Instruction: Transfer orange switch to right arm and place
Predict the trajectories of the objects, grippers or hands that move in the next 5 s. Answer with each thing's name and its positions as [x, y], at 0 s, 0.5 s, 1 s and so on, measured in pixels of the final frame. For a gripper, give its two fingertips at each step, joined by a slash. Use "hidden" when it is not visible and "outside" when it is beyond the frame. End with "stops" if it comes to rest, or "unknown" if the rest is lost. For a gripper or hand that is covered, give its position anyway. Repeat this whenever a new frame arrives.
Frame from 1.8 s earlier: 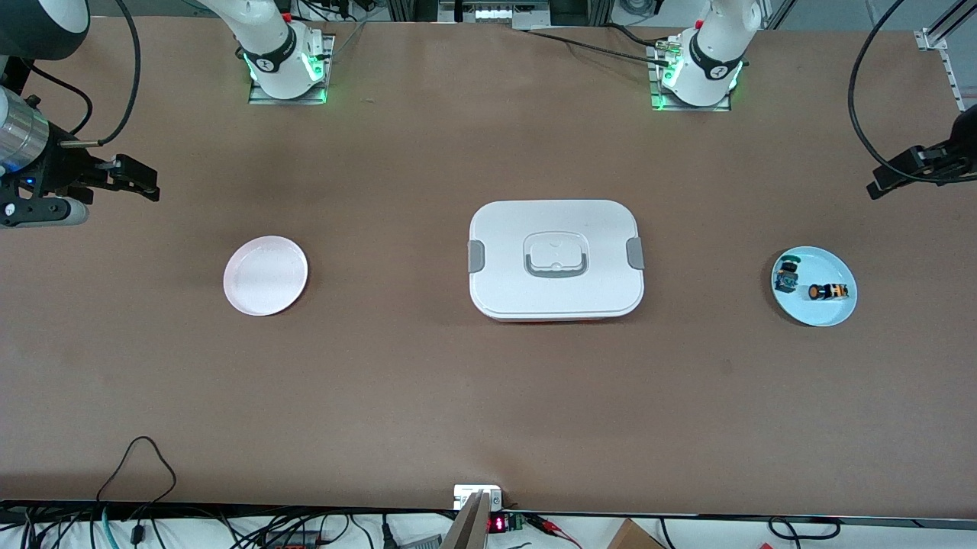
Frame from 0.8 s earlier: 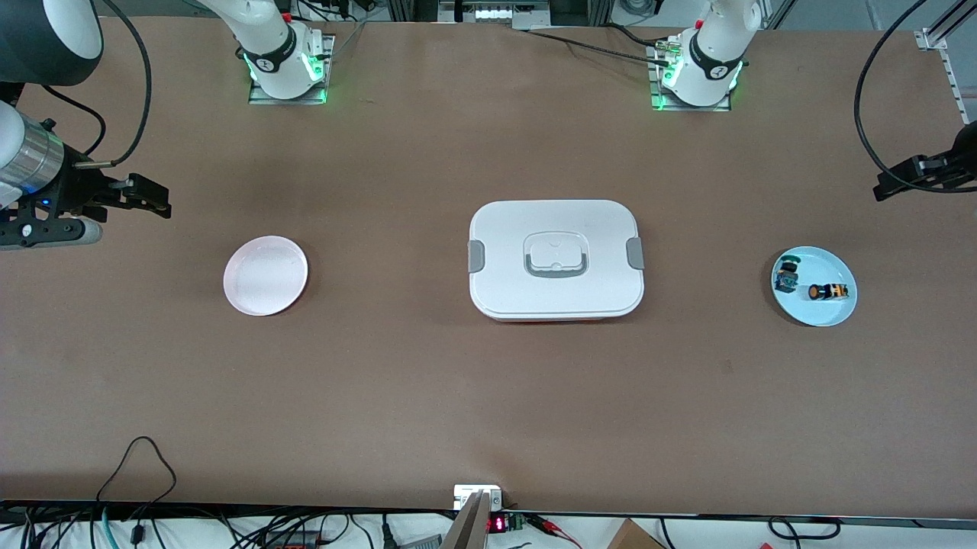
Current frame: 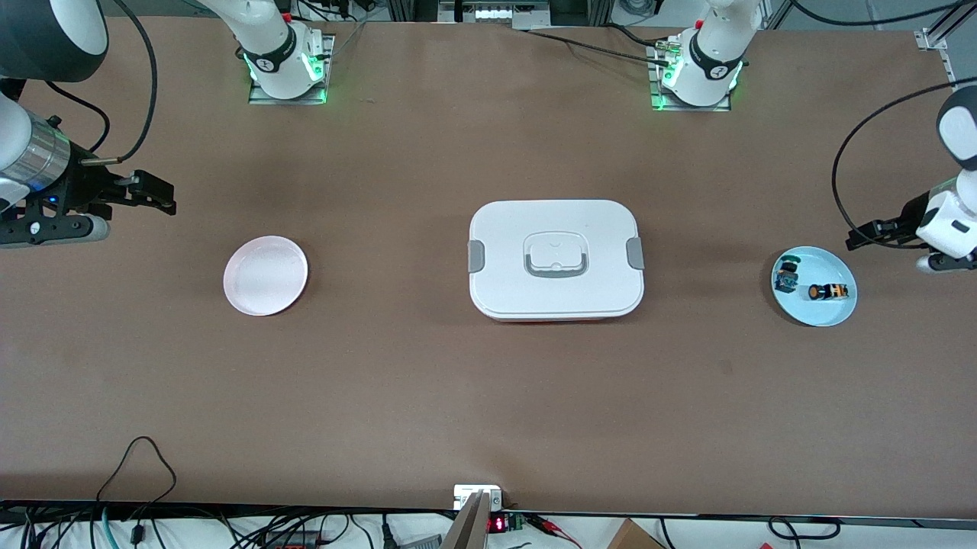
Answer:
orange and black switch: [827, 291] [827, 291] [827, 291] [827, 291] [827, 291] [827, 291] [827, 291] [830, 291] [844, 287] [864, 272] [873, 225]
robot's left gripper: [850, 246]/[896, 241] [818, 274]/[857, 271] [822, 282]/[863, 281] [817, 288]/[857, 288] [815, 292]/[855, 292] [812, 296]/[852, 296] [816, 297]/[846, 297] [817, 297]/[847, 297] [842, 299]/[876, 302] [839, 272]/[878, 282] [866, 221]/[911, 237]

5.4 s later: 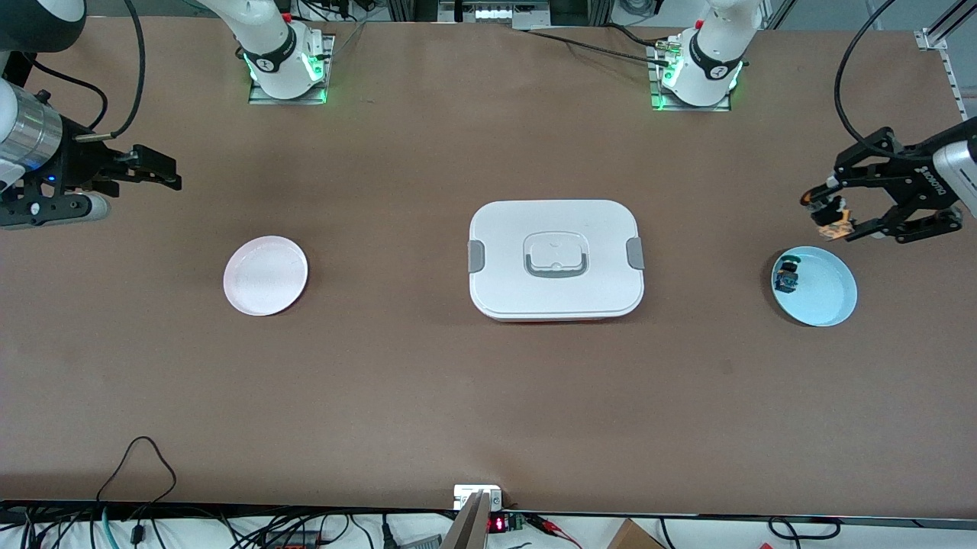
orange and black switch: [830, 215] [774, 202] [714, 189] [659, 179] [606, 171] [561, 163] [563, 165] stops
robot's left gripper: [813, 200]/[845, 234] [763, 167]/[771, 218] [715, 158]/[711, 211] [658, 169]/[658, 217] [577, 151]/[575, 196] [564, 140]/[562, 184] [572, 144]/[571, 189] stops
robot's right gripper: [119, 191]/[176, 185] [164, 185]/[211, 174] [241, 162]/[271, 138] [304, 157]/[315, 135] [381, 151]/[394, 128] [432, 163]/[441, 150] [482, 154]/[494, 144] [518, 165]/[530, 149] [538, 177]/[548, 154] [558, 183]/[568, 158] [559, 184]/[569, 159]

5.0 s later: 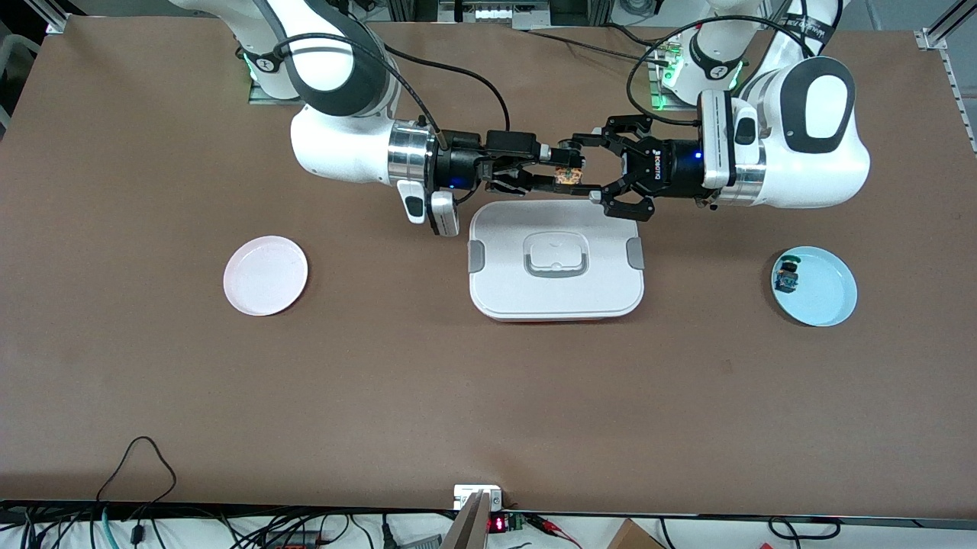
orange and black switch: [568, 168] [568, 168] [568, 168] [568, 168] [568, 168] [566, 170] [557, 175] [531, 182] [485, 193] [436, 201] [371, 197]
robot's left gripper: [572, 143]/[571, 187] [572, 143]/[571, 187] [572, 143]/[571, 187] [573, 143]/[572, 187] [574, 142]/[573, 189] [642, 153]/[650, 216] [785, 195]/[807, 252] [893, 232]/[923, 286] outside [949, 247]/outside [949, 212]/outside
robot's right gripper: [559, 184]/[570, 159] [567, 180]/[577, 158] [572, 179]/[580, 162] [578, 174]/[582, 165] [579, 174]/[583, 165] [578, 174]/[582, 165] [570, 182]/[574, 172] [539, 193]/[543, 182] [515, 200]/[518, 189] [443, 207]/[443, 196] [374, 200]/[373, 190]

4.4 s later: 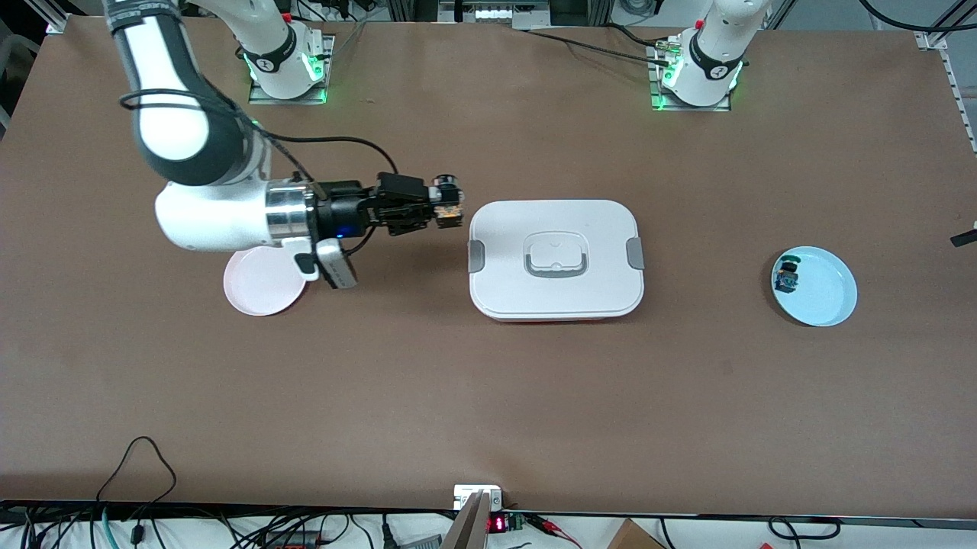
orange and black switch: [447, 201] [382, 198] [325, 198] [282, 207] [253, 215] hidden hidden hidden [261, 268] stops
robot's left gripper: [953, 246]/outside [953, 223]/outside [925, 191]/outside [871, 191]/[945, 231] [848, 198]/[920, 219] [812, 211]/[873, 209] [821, 210]/[879, 202] [826, 204]/[885, 197] [821, 207]/[880, 200] [825, 204]/[886, 197] [830, 200]/[890, 191]
robot's right gripper: [457, 207]/[458, 196] [383, 200]/[382, 190] [336, 202]/[339, 192] [285, 209]/[292, 197] [221, 238]/[230, 224] [219, 266]/[225, 251] [233, 276]/[238, 261] [250, 280]/[253, 266] [259, 278]/[262, 265] [262, 278]/[265, 265] [258, 286]/[264, 260]

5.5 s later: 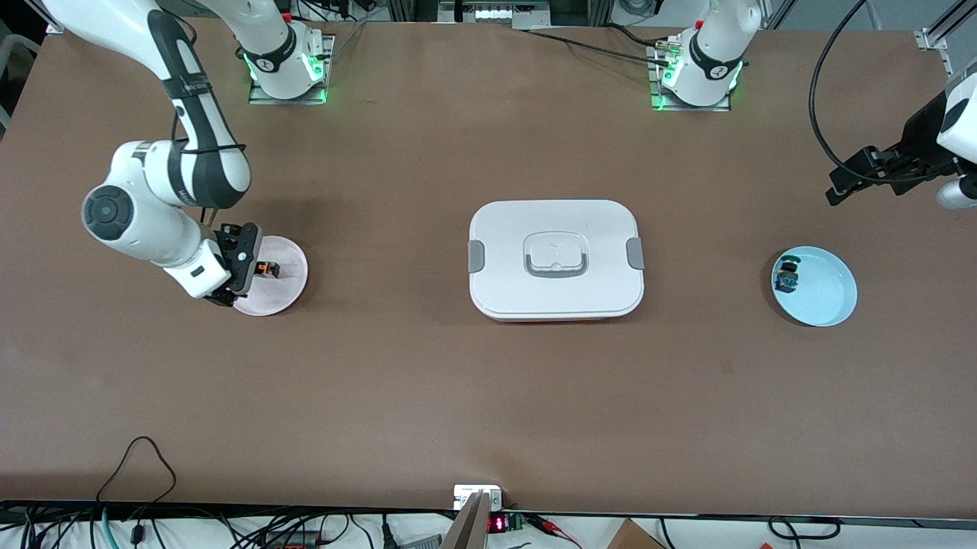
robot's right gripper: [242, 294]/[252, 253] [215, 302]/[233, 258] [193, 283]/[225, 243] [192, 258]/[234, 233] [186, 236]/[233, 223] [163, 240]/[214, 231] [118, 225]/[174, 222] [78, 215]/[137, 214] [73, 200]/[133, 201] [73, 186]/[131, 190] [66, 163]/[125, 166]

